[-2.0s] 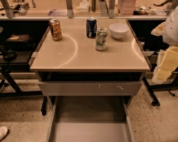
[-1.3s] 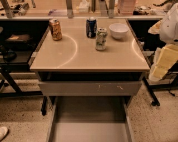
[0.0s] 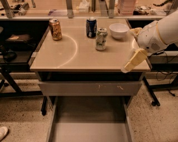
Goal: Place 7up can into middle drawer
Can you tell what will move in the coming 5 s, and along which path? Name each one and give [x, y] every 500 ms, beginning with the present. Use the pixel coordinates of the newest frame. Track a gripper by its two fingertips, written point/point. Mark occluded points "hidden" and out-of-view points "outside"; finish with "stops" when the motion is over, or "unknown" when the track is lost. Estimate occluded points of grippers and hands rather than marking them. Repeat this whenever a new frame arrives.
green and silver 7up can: [101, 39] [101, 39] [101, 39] [101, 39] [101, 39] [101, 39] [101, 39] [101, 39] [101, 39] [102, 40] [104, 42]
robot gripper with yellow fingers: [123, 71]/[129, 31] [116, 68]/[124, 34] [109, 66]/[119, 37] [105, 61]/[116, 35] [103, 56]/[115, 34] [99, 53]/[112, 32] [95, 50]/[107, 31] [96, 47]/[105, 32] [96, 44]/[102, 34] [97, 45]/[103, 34] [99, 47]/[106, 35]

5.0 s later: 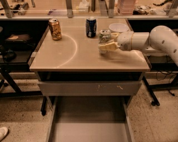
green and silver 7up can: [104, 42] [114, 48] [124, 58] [130, 66] [127, 77] [122, 94] [117, 112] [115, 112] [111, 113] [106, 114] [101, 116]
robot gripper with yellow fingers: [99, 47]/[106, 35] [108, 55]/[116, 40] [116, 66]/[125, 51] [121, 74]/[132, 59] [118, 85]/[128, 70] [114, 102]/[122, 87] [111, 120]/[117, 105] [110, 120]/[115, 105] [106, 120]/[111, 107] [102, 121]/[106, 109] [98, 123]/[101, 111]

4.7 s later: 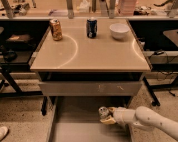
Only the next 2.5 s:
green and silver 7up can: [105, 114] [99, 118] [97, 119] [97, 119] [97, 117] [91, 118]
robot gripper with yellow fingers: [100, 121]/[105, 109] [96, 124]/[100, 112] [95, 126]/[98, 113] [94, 126]/[98, 113] [95, 124]/[98, 112] [96, 129]/[101, 107]

